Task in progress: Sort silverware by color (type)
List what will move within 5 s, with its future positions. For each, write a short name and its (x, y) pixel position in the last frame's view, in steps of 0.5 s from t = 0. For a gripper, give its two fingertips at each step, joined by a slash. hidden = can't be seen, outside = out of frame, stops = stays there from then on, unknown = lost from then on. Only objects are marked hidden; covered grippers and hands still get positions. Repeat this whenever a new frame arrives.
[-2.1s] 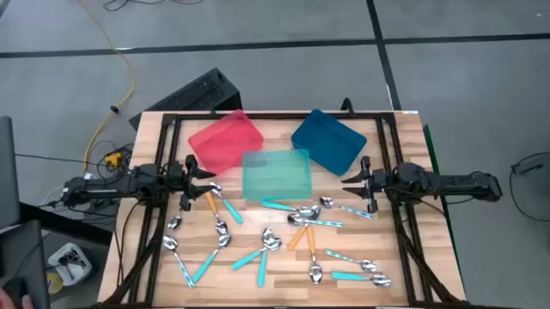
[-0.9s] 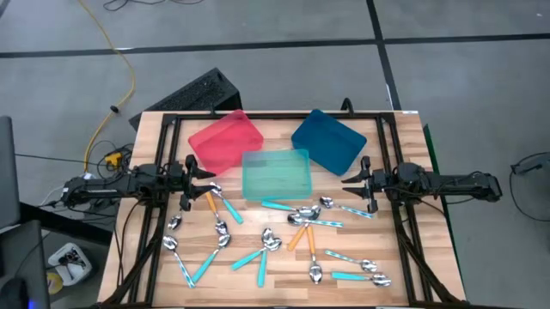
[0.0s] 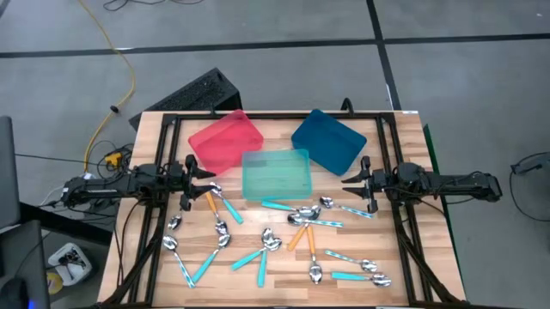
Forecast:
robot's left gripper: (216, 176)/(215, 187) (214, 167)/(215, 176) (213, 165)/(214, 174) (204, 160)/(204, 169) (193, 154)/(195, 163) stops
robot's right gripper: (342, 189)/(341, 183) (344, 184)/(343, 179) (345, 180)/(344, 175) (350, 169)/(349, 163) (351, 187)/(353, 182) (346, 202)/(348, 194) (343, 207)/(346, 195) (338, 210)/(342, 199) (341, 210)/(344, 202) (343, 207)/(344, 205) (341, 207)/(342, 206)

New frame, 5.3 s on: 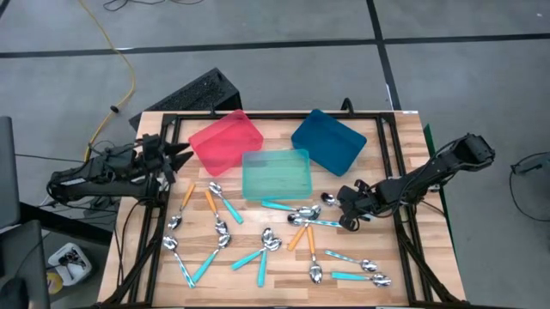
spoon with blue patterned handle: (346, 207) (342, 204) (333, 177) (334, 136) (335, 130) (330, 137) (327, 144) (328, 151) (327, 154) stops
robot's right gripper: (341, 208)/(341, 206) (333, 204)/(334, 202) (325, 181)/(326, 179) (326, 128)/(327, 127) (329, 130)/(330, 128) (323, 134)/(324, 133) (319, 144)/(320, 142) (321, 150)/(322, 149) (320, 153)/(321, 152) stops

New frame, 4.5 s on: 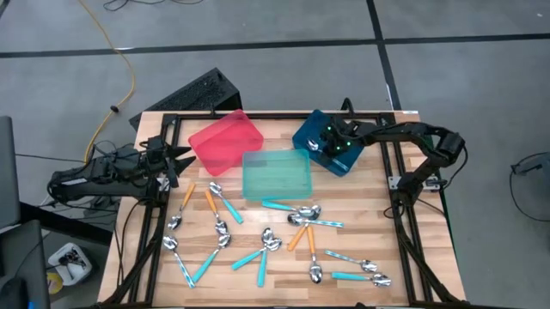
robot's left gripper: (192, 149)/(196, 157) (192, 149)/(196, 157) (192, 149)/(196, 157) (192, 149)/(196, 157) (192, 149)/(196, 157) (206, 165)/(210, 173) (209, 177)/(214, 184) (223, 193)/(223, 204) (227, 198)/(225, 208) (230, 201)/(226, 211) (233, 199)/(228, 208)
robot's right gripper: (321, 155)/(322, 154) (320, 157)/(322, 155) (318, 158)/(322, 154) (317, 154)/(322, 148) (315, 145)/(319, 139) (311, 158)/(314, 150) (310, 163)/(313, 155) stops

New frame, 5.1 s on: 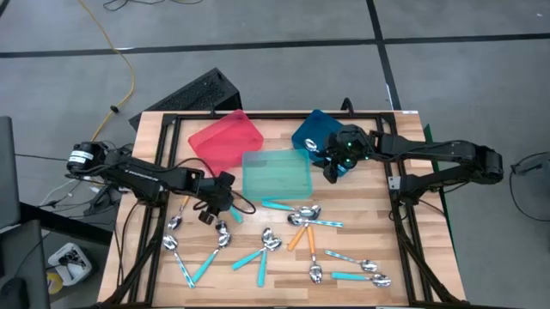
spoon with turquoise handle: (226, 203) (226, 203) (225, 204) (226, 202) (227, 196) (231, 192) (236, 185) (240, 184) (243, 182) (246, 182) (247, 182)
robot's left gripper: (233, 200)/(228, 209) (232, 202)/(226, 211) (230, 205)/(226, 211) (228, 208)/(227, 209) (229, 203)/(228, 204) (231, 198)/(230, 200) (238, 189)/(237, 191) (242, 181)/(241, 183) (243, 179)/(242, 182) (248, 180)/(247, 182) (251, 181)/(251, 184)
robot's right gripper: (312, 165)/(315, 157) (312, 165)/(315, 157) (312, 165)/(314, 157) (312, 165)/(314, 157) (311, 165)/(314, 157) (311, 165)/(314, 157) (302, 174)/(303, 165) (286, 177)/(288, 166) (268, 192)/(268, 177) (261, 196)/(262, 181) (260, 193)/(261, 178)

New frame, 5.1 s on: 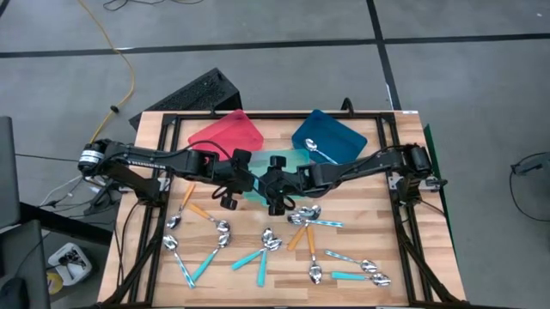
spoon with turquoise handle: (247, 182) (247, 182) (248, 181) (247, 181) (262, 167) (270, 168) stops
robot's left gripper: (251, 181)/(251, 184) (252, 181)/(251, 183) (252, 180)/(251, 183) (248, 169)/(245, 179) (219, 154)/(218, 166) (220, 164)/(218, 176) stops
robot's right gripper: (260, 192)/(261, 178) (261, 188)/(261, 180) (261, 187)/(262, 181) (263, 187)/(263, 181) (282, 170)/(284, 164) (284, 176)/(287, 171) (281, 181)/(283, 176) stops

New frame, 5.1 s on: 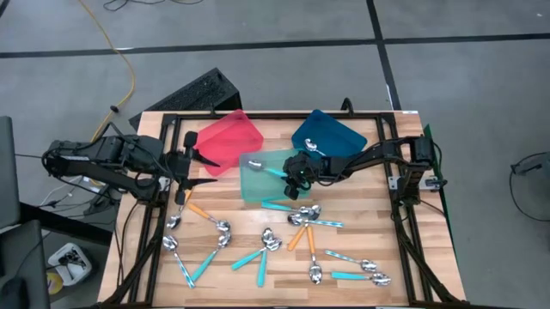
spoon with orange handle: (210, 217) (210, 217) (210, 217) (210, 217) (210, 217) (210, 217) (210, 217) (210, 217) (212, 215) (218, 202) (225, 190)
robot's left gripper: (220, 167)/(218, 179) (220, 167)/(218, 179) (217, 180)/(214, 192) (221, 208)/(217, 218) (213, 213)/(210, 222) (214, 214)/(211, 223) (215, 212)/(212, 220) (212, 214)/(209, 223) (211, 217)/(211, 218) (220, 213)/(220, 214) (229, 192)/(229, 193)
robot's right gripper: (281, 181)/(284, 175) (281, 181)/(283, 175) (276, 172)/(278, 165) (290, 177)/(291, 170) (285, 190)/(285, 182) (284, 191)/(284, 184) (284, 191)/(284, 184) (284, 192)/(284, 184) (283, 191)/(283, 184) (282, 191)/(283, 184) (281, 184)/(282, 178)

